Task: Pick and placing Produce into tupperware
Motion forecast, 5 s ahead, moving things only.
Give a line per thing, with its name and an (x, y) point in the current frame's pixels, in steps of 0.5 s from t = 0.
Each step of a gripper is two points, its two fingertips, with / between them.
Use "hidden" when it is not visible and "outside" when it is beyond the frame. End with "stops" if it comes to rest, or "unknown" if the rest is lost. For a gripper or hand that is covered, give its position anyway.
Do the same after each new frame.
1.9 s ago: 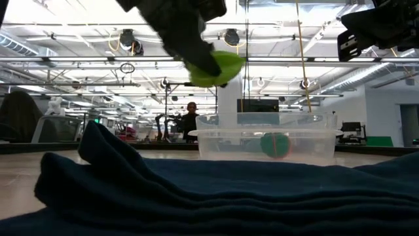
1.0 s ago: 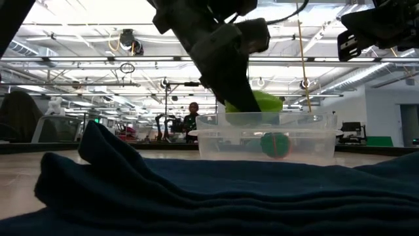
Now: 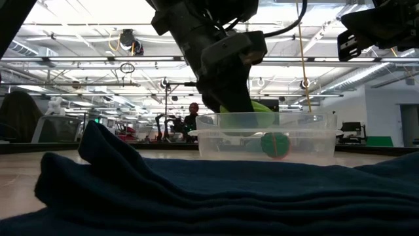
light green toy vegetable: (247, 119) (242, 124) (243, 128) (243, 132) (244, 138) stops
red and green toy strawberry: (276, 144) (276, 144) (284, 145) (293, 146) (296, 146) stops
robot's left gripper: (248, 130)/(254, 126) (243, 136)/(249, 133) (243, 146)/(249, 144) (244, 146)/(249, 144) (249, 144)/(255, 139) (248, 113)/(249, 106) (231, 105)/(231, 105) (222, 42)/(222, 42) (200, 36)/(200, 36) (167, 37)/(167, 37) (134, 53)/(134, 53)
robot's right gripper: (342, 20)/(342, 20) (342, 20)/(342, 20) (342, 20)/(342, 20) (342, 20)/(342, 20) (342, 20)/(342, 20) (342, 21)/(342, 21) (342, 23)/(342, 23) (342, 23)/(342, 23) (342, 23)/(342, 23) (342, 17)/(342, 17) (331, 39)/(331, 39)

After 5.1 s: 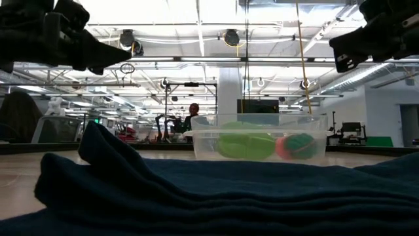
robot's left gripper: (131, 54)/(131, 54) (128, 61)/(128, 61) (129, 62)/(128, 61) (129, 62)/(129, 62) (129, 62)/(128, 62) (129, 62)/(128, 62) (128, 69)/(127, 68) stops
robot's right gripper: (330, 43)/(330, 43) (314, 61)/(314, 61) (293, 63)/(293, 63) (269, 74)/(269, 74) (255, 85)/(255, 85) (254, 101)/(254, 101) (254, 104)/(253, 110) (262, 118)/(259, 128) (260, 127)/(258, 136) (262, 135)/(260, 144) (264, 141)/(261, 149)

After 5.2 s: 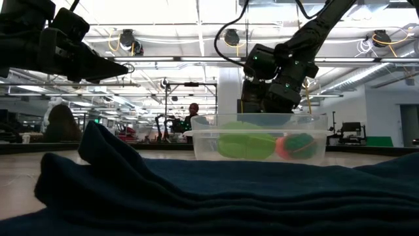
dark green toy pepper: hidden hidden hidden hidden hidden (248, 107) (255, 95) (247, 79) (239, 68) (232, 97) (231, 121)
robot's right gripper: (259, 139)/(255, 146) (259, 140)/(255, 146) (259, 140)/(255, 145) (255, 136)/(252, 141) (250, 124)/(247, 130) (248, 97)/(245, 104) (255, 86)/(252, 93) (250, 69)/(244, 79) (243, 57)/(236, 69) (234, 85)/(226, 94) (237, 117)/(228, 123)

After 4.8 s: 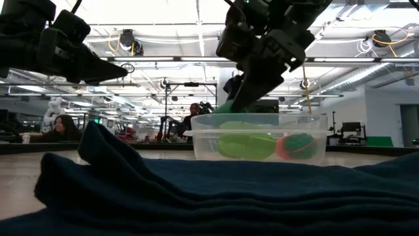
dark green toy pepper: (228, 115) (234, 130) hidden hidden hidden hidden hidden hidden hidden hidden hidden
robot's left gripper: (128, 72)/(127, 71) (127, 74)/(126, 73) (127, 74)/(126, 73) (127, 74)/(126, 73) (127, 74)/(126, 73) (127, 75)/(126, 74) (127, 75)/(126, 74) (127, 75)/(126, 74) (127, 66)/(126, 66) (118, 44)/(118, 44) (106, 53)/(105, 52)
robot's right gripper: (235, 108)/(226, 115) (238, 119)/(228, 125) (241, 122)/(232, 128) (245, 128)/(234, 132) (244, 132)/(233, 135) (246, 132)/(235, 137) (249, 130)/(237, 136) (243, 102)/(233, 109) (240, 105)/(240, 105) (248, 21)/(248, 21) (292, 0)/(292, 0)

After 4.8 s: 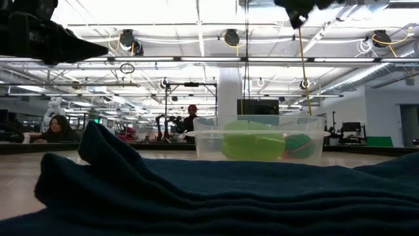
robot's left gripper: (108, 49)/(107, 49) (109, 56)/(109, 55) (105, 56)/(104, 56) (114, 62)/(113, 62) (102, 56)/(101, 56) (95, 54)/(93, 54) stops
robot's right gripper: outside (305, 16)/(305, 16) (324, 28)/(324, 28) (327, 32)/(327, 32) (337, 29)/(337, 29) (343, 35)/(343, 35) (342, 42)/(342, 42) stops

